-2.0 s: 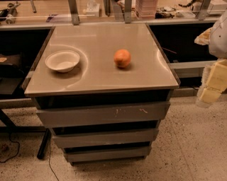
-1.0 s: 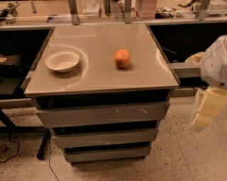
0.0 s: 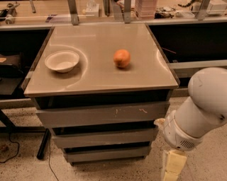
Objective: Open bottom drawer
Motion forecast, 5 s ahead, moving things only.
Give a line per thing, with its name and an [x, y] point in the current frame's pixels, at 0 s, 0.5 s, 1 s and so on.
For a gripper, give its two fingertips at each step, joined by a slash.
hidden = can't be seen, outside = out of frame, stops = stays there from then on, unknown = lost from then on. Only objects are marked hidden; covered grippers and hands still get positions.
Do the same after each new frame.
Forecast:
robot gripper with yellow fingers: [155, 122]/[167, 180] [153, 131]/[166, 180] [140, 154]/[153, 180] [132, 170]/[140, 180] [129, 176]/[133, 180] [126, 170]/[126, 180] [124, 163]/[121, 180] [124, 162]/[119, 180] [123, 163]/[118, 180] [124, 160]/[118, 180] [125, 157]/[118, 180]

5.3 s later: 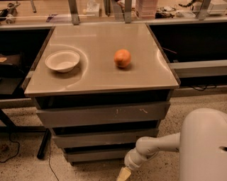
robot gripper with yellow fingers: [125, 154]/[118, 180] [128, 150]/[119, 177] [130, 146]/[120, 174] [132, 145]/[121, 172] [132, 146]/[121, 173] [134, 145]/[121, 172] [134, 144]/[122, 170] [133, 143]/[121, 169] [132, 144]/[121, 168] [132, 145]/[121, 171] [132, 147]/[122, 173]

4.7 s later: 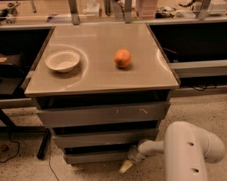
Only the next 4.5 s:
grey drawer: [107, 154] [107, 156] [108, 158] [108, 161] [108, 165] [108, 166] [109, 167] [109, 170] stops
robot gripper with yellow fingers: [132, 146]/[121, 172] [133, 148]/[123, 175] [135, 151]/[127, 179] [137, 155]/[130, 180] [139, 161]/[136, 180] [138, 164]/[135, 180] [140, 169]/[138, 180] [144, 176]/[144, 180] [151, 180]/[152, 180] outside

